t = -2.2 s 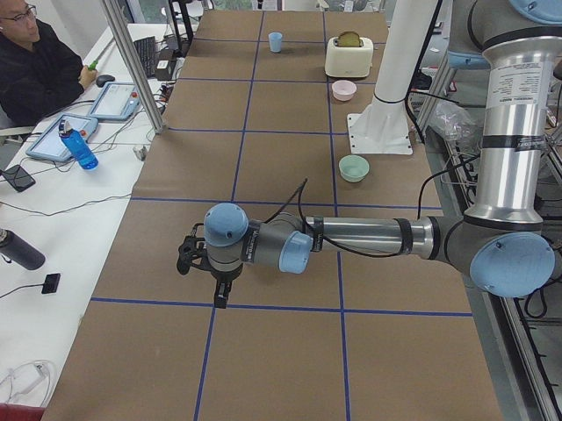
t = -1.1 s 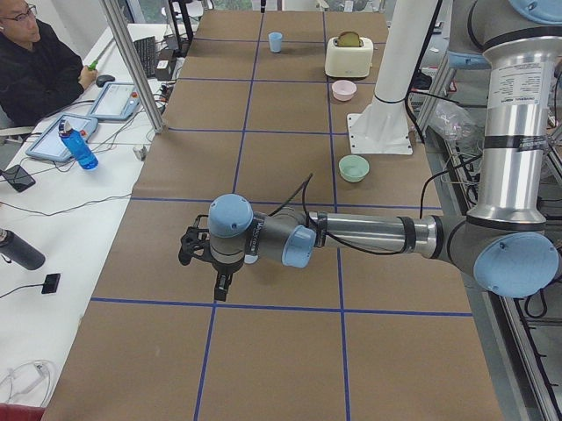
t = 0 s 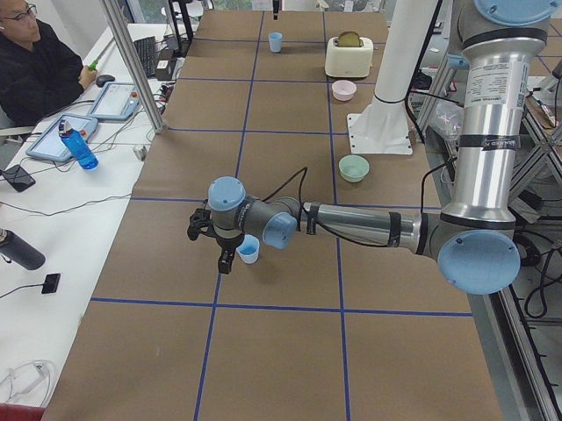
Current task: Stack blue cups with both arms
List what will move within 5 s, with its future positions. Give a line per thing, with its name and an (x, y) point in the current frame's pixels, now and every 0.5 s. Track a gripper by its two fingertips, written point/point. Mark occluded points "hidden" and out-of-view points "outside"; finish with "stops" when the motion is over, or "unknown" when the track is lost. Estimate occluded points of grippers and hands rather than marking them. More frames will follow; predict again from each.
light blue cup: (249, 250) (249, 250) (249, 250) (249, 250) (249, 250) (250, 246) (244, 208) (241, 174) (249, 154) (257, 134) (261, 124)
robot's left gripper: (228, 270)/(236, 244) (227, 267)/(236, 244) (229, 267)/(238, 244) (231, 268)/(241, 245) (236, 267)/(246, 245) (242, 262)/(245, 255) (239, 233)/(240, 232) (234, 177)/(234, 176) (248, 146)/(248, 145) (257, 134)/(257, 134) (260, 131)/(260, 130)
robot's right gripper: (277, 21)/(276, 14) (276, 20)/(276, 14) (276, 20)/(276, 14) (275, 20)/(275, 13) (275, 20)/(274, 13) (275, 20)/(275, 13) (276, 21)/(276, 15) (278, 27)/(278, 21) (273, 32)/(273, 25) stops

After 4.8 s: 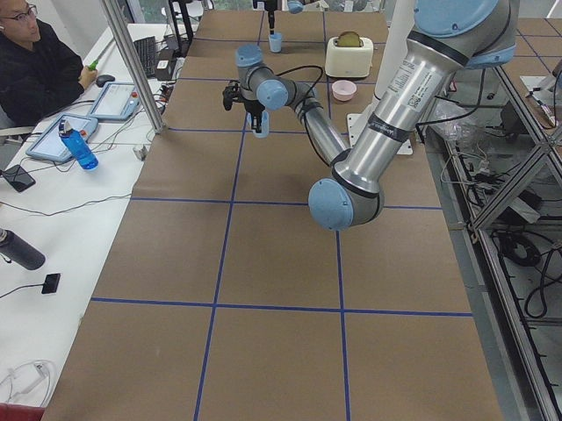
light blue cup: (261, 125) (262, 123) (263, 122) (263, 120) (265, 120) (268, 121) (270, 122) (274, 123) (279, 124) stops
light blue cup: (276, 42) (276, 42) (276, 42) (274, 44) (264, 39) (251, 33) (238, 26) (235, 25) (233, 25) stops
robot's left gripper: (259, 132)/(259, 132) (260, 130)/(260, 129) (260, 130)/(260, 129) (260, 128)/(260, 128) (261, 125)/(261, 125) (263, 126)/(263, 125) (269, 128)/(269, 128) (275, 130)/(275, 129) (279, 131)/(279, 130) (280, 130)/(280, 129) (276, 132)/(278, 118)
robot's right gripper: (273, 35)/(273, 29) (276, 37)/(275, 30) (277, 41)/(277, 35) (276, 43)/(276, 42) (265, 36)/(265, 36) (248, 26)/(249, 26) (239, 23)/(239, 23) (235, 23)/(235, 22) stops

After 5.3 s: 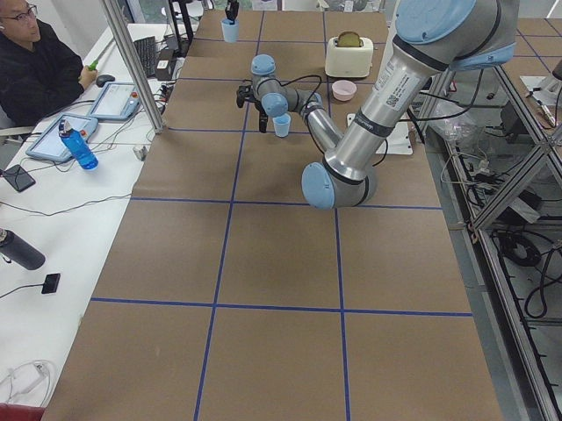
light blue cup: (230, 31) (243, 55) (257, 78) (271, 96) (278, 105) (281, 109) (282, 110) (282, 116) (282, 121) stops
robot's left gripper: (264, 132)/(267, 115) (240, 139)/(244, 120) (219, 145)/(226, 125) (216, 150)/(222, 130) (216, 153)/(222, 133) (216, 155)/(223, 134) (216, 155)/(223, 134) (216, 155)/(223, 134) (216, 155)/(223, 134) (211, 173)/(220, 152) (197, 212)/(210, 188)
robot's right gripper: (232, 28)/(232, 28) (240, 50)/(241, 50) (260, 81)/(260, 80) (272, 96)/(272, 95) (278, 104)/(279, 103) (280, 105)/(280, 105) (281, 106)/(281, 106) (281, 107)/(282, 107) (277, 109)/(280, 103) (256, 82)/(259, 73) (245, 48)/(246, 40)

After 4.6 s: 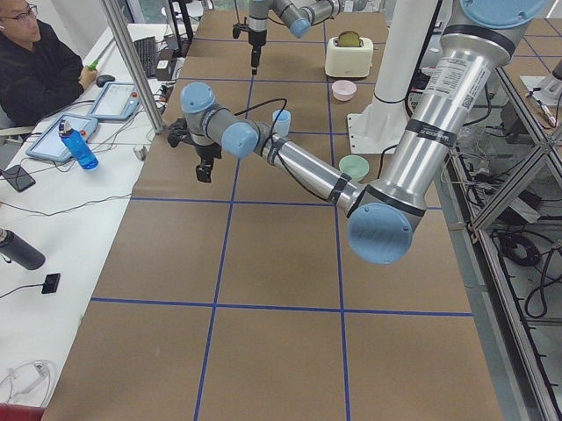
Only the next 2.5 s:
robot's left gripper: (208, 181)/(218, 159) (193, 220)/(207, 195) (189, 242)/(204, 215) (192, 255)/(208, 226) (198, 258)/(213, 229) (204, 265)/(219, 235)
robot's right gripper: (253, 74)/(255, 66) (245, 40)/(245, 33) (248, 17)/(247, 10) (255, 11)/(255, 4) stops

